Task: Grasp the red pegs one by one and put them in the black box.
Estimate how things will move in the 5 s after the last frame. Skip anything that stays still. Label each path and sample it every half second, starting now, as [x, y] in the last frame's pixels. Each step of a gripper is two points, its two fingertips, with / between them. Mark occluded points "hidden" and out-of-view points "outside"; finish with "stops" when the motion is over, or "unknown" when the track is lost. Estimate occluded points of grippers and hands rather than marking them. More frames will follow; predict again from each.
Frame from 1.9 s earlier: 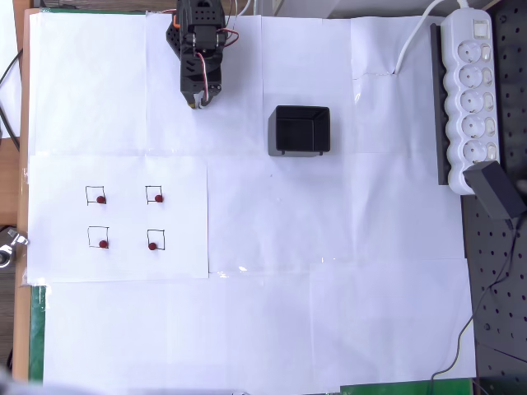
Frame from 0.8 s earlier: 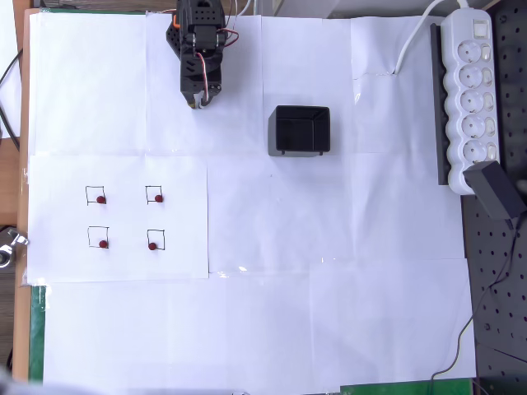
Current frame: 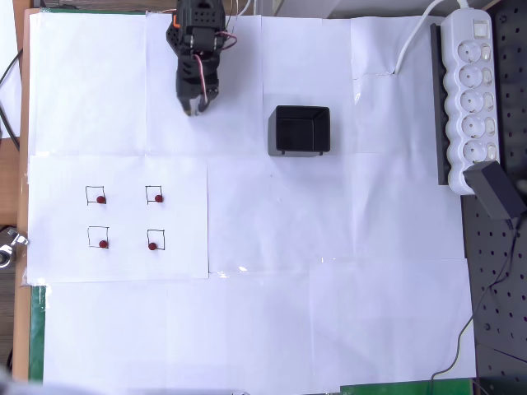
red peg: [158, 198] [158, 198] [158, 198] [158, 198] [155, 197] [152, 197] [204, 168] [293, 123] [292, 141] [289, 149] [287, 150]
black robot gripper: [189, 114]/[198, 114] [176, 141]/[189, 142] [163, 167]/[179, 171] [151, 193]/[170, 199] [149, 195]/[164, 200] [147, 197]/[158, 200] [199, 170]/[209, 170] [286, 123]/[296, 120] [300, 140]/[314, 132] [220, 176]/[239, 174] [156, 212]/[177, 216]

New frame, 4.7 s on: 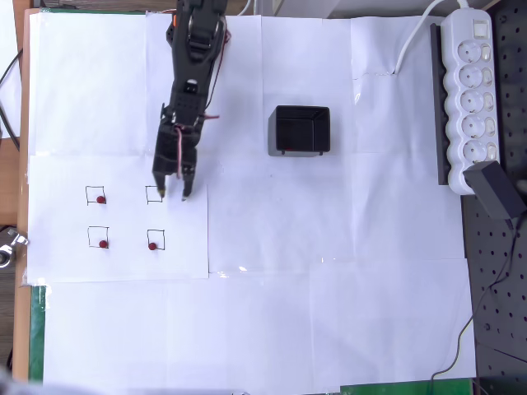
red peg: [152, 246] [152, 246] [152, 246] [152, 246] hidden hidden [302, 139] [294, 143] stops
black robot gripper: [162, 196]/[184, 199] [152, 223]/[172, 227] [145, 242]/[163, 247] [160, 233]/[177, 237] [201, 200]/[215, 200] [242, 166]/[253, 164] [287, 144]/[296, 140] [291, 138]/[306, 129] [177, 173]/[198, 175] [120, 186]/[140, 195] [95, 192]/[113, 203]

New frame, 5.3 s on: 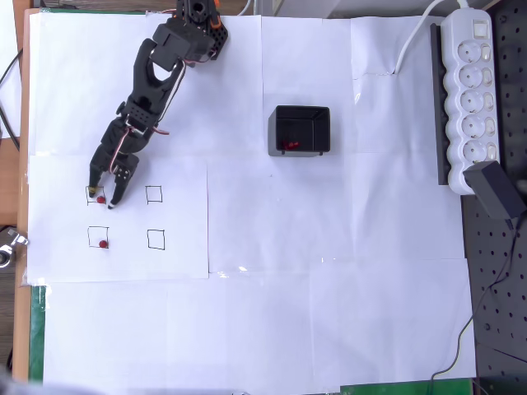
red peg: [100, 199] [100, 199] [95, 197] hidden hidden hidden [289, 142] stops
black robot gripper: [91, 196]/[110, 207] [91, 196]/[107, 206] [99, 188]/[109, 195] [151, 158]/[162, 160] [249, 143]/[259, 141] [296, 142]/[310, 134] [228, 155]/[245, 151] [130, 177]/[149, 182] [113, 204]/[131, 211] [103, 222]/[120, 231] [96, 235]/[114, 244]

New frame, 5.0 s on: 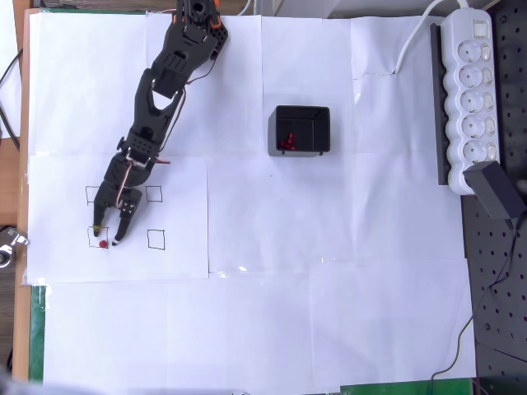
red peg: [103, 244] [106, 241] [109, 238] [112, 235] hidden [285, 137] stops
black robot gripper: [96, 235]/[114, 244] [100, 235]/[115, 242] [103, 235]/[116, 240] [106, 235]/[118, 238] [245, 166]/[255, 165] [273, 141]/[286, 135] [254, 131]/[266, 126] [212, 124]/[221, 122] [194, 111]/[201, 110] stops

